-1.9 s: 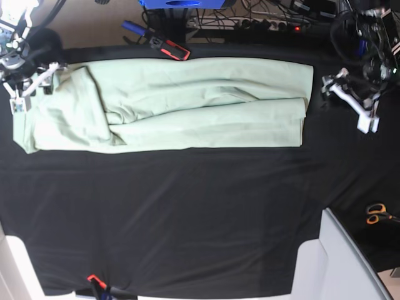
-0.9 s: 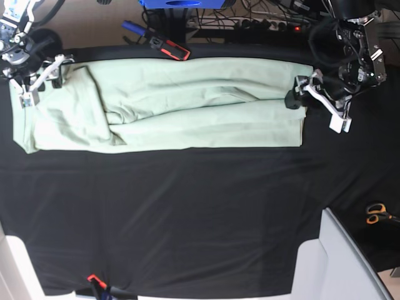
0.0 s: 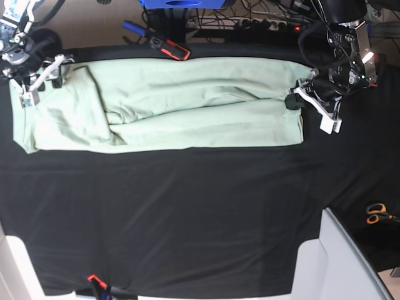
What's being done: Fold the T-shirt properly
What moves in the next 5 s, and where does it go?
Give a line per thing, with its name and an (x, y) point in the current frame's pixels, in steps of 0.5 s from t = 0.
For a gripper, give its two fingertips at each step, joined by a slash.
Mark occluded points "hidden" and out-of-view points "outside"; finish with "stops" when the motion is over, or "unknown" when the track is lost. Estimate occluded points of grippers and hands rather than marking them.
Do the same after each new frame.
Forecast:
light green T-shirt: (160, 105) (161, 105) (162, 106) (160, 105) (149, 105) (141, 105) (130, 106) (124, 106) (122, 106) stops
robot's left gripper: (289, 102)/(286, 102) (290, 103)/(288, 103) (298, 107)/(295, 107) (289, 106)/(287, 106) (255, 109)/(252, 108) (241, 110)/(238, 110) (211, 120)/(208, 119) (182, 121)/(179, 120) (168, 119)/(165, 118) (154, 114)/(151, 113) (161, 111)/(158, 109)
robot's right gripper: (61, 84)/(47, 86) (61, 84)/(47, 86) (61, 84)/(47, 86) (61, 83)/(47, 86) (65, 77)/(51, 79) stops

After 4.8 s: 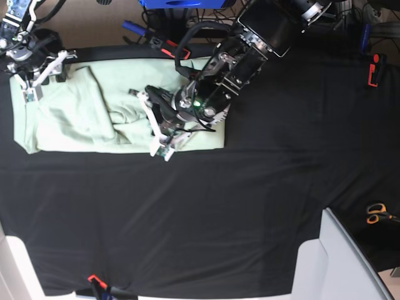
robot's left gripper: (157, 111)/(154, 109) (154, 110)/(151, 108) (159, 103)/(157, 100) (171, 118)/(169, 116) (171, 123)/(169, 121) (163, 127)/(161, 124) (156, 124)/(155, 121) (155, 128)/(154, 125) (137, 135)/(130, 116) (172, 168)/(171, 167) (218, 145)/(218, 145)
robot's right gripper: (65, 77)/(51, 79) (65, 77)/(51, 79) (65, 78)/(51, 80) (65, 77)/(51, 79) (65, 78)/(51, 80) (65, 78)/(51, 80) (65, 78)/(51, 80) (65, 78)/(51, 80) (68, 77)/(54, 79) (61, 88)/(47, 90) (54, 88)/(54, 88)

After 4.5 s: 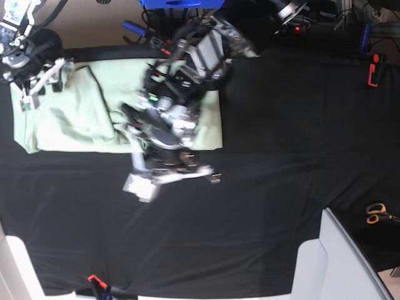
robot's left gripper: (172, 168)/(171, 167) (218, 145)/(218, 145) (192, 139)/(192, 139) (187, 127)/(187, 127) (161, 116)/(161, 116) (133, 120)/(133, 120) (194, 138)/(194, 138) (188, 124)/(188, 124) (169, 116)/(169, 116) (141, 107)/(140, 107) (139, 114)/(139, 114)
robot's right gripper: (61, 88)/(47, 90) (54, 88)/(54, 88) (54, 86)/(54, 86) stops

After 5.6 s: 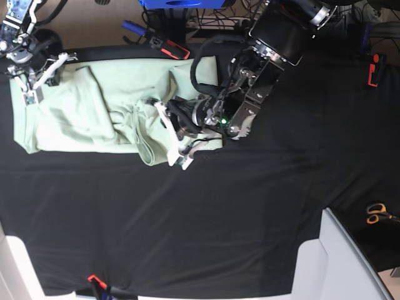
robot's left gripper: (165, 113)/(164, 112) (141, 90)/(141, 90) (130, 109)/(130, 109) (258, 148)/(258, 148) (325, 109)/(324, 109) (356, 121)/(356, 121) (354, 112)/(354, 112) (353, 105)/(353, 105) (353, 106)/(353, 106) (354, 106)/(353, 106) (357, 105)/(356, 105)
robot's right gripper: (58, 81)/(58, 81) (58, 82)/(58, 82) (58, 83)/(58, 83) (63, 89)/(63, 89) (95, 96)/(90, 97) (129, 76)/(107, 88) (131, 77)/(109, 89) (133, 79)/(121, 86) (117, 85)/(117, 85) (126, 64)/(125, 65) (125, 66)/(124, 66)

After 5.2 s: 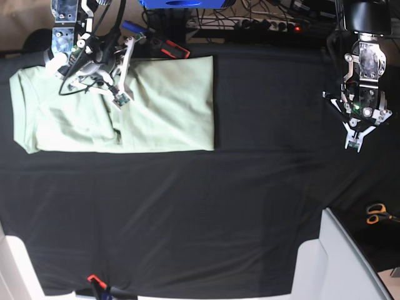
robot's left gripper: (357, 103)/(356, 103) (356, 104)/(356, 104) (357, 103)/(357, 103) (357, 103)/(357, 103) (357, 103)/(357, 103) (357, 103)/(356, 103) (357, 103)/(356, 103) (356, 103)/(356, 103) (338, 109)/(337, 109) (272, 108)/(271, 108) (304, 96)/(304, 96)
robot's right gripper: (125, 65)/(120, 67) (109, 86)/(88, 92) (132, 133)/(114, 145) (142, 134)/(125, 145) (134, 139)/(132, 140) (126, 146)/(124, 147) (114, 143)/(110, 145) (109, 138)/(88, 145) (92, 126)/(71, 131) (74, 112)/(74, 112) (22, 106)/(21, 106)

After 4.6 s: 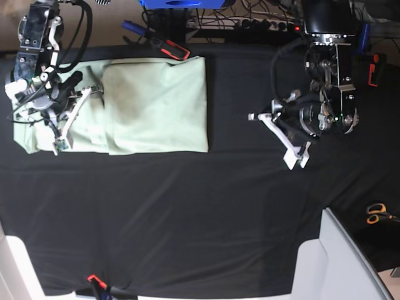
light green T-shirt: (111, 106) (111, 106) (111, 106) (111, 106) (111, 106) (112, 106) (114, 106) (118, 105) (123, 105) (128, 105) (132, 105)
robot's left gripper: (264, 114)/(264, 114) (310, 94)/(309, 94) (323, 83)/(322, 83) (322, 76)/(321, 76) stops
robot's right gripper: (72, 114)/(72, 114) (16, 109)/(8, 109) (8, 115)/outside (30, 116)/(12, 102) (46, 117)/(26, 106) (50, 109)/(38, 104) (51, 103)/(49, 102) (50, 94)/(48, 93) (60, 100)/(58, 100) (48, 113)/(46, 114) (95, 109)/(93, 110)

